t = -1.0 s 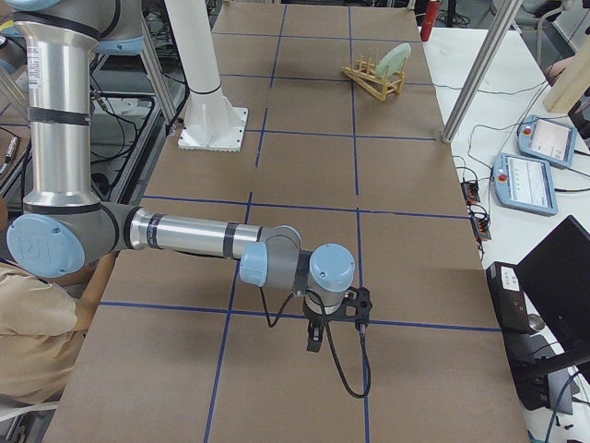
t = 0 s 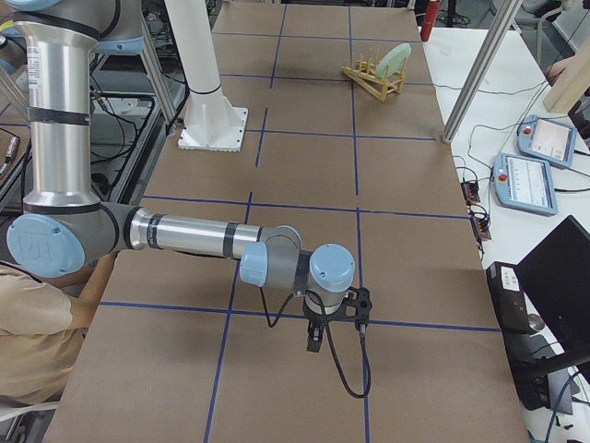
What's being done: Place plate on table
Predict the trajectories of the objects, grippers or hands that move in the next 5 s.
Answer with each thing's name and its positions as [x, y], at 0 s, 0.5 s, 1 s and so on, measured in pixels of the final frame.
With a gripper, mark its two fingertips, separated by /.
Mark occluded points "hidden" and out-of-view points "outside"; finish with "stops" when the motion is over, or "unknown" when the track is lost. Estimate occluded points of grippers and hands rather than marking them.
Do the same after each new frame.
pale green plate: [393, 61] [393, 61] [393, 61] [393, 61] [393, 61] [393, 61] [393, 61] [395, 49] [396, 39] [364, 59] [333, 79]
right gripper: outside outside [375, 19]/[382, 16] [385, 30]/[393, 26] [394, 42]/[404, 35] [398, 46]/[404, 40] [400, 48]/[403, 45] [401, 35]/[404, 32] [400, 24]/[403, 21] [372, 53]/[374, 51] [344, 83]/[346, 80]

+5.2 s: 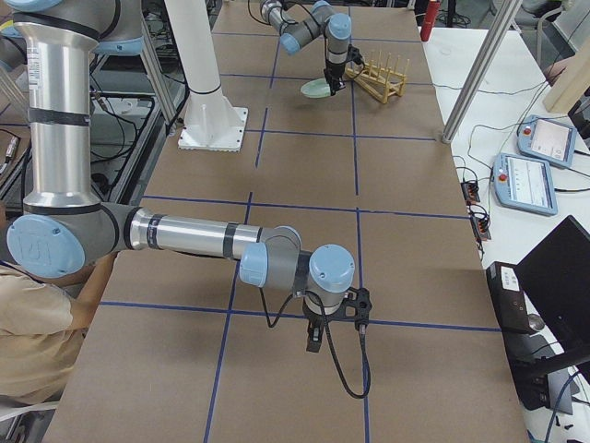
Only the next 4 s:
pale green plate: [320, 88] [317, 91] [313, 94] [310, 98] stops
right gripper: [332, 95]/[334, 92] [344, 69]/[345, 67] [355, 44]/[356, 41] [367, 18]/[368, 15] outside outside outside outside outside

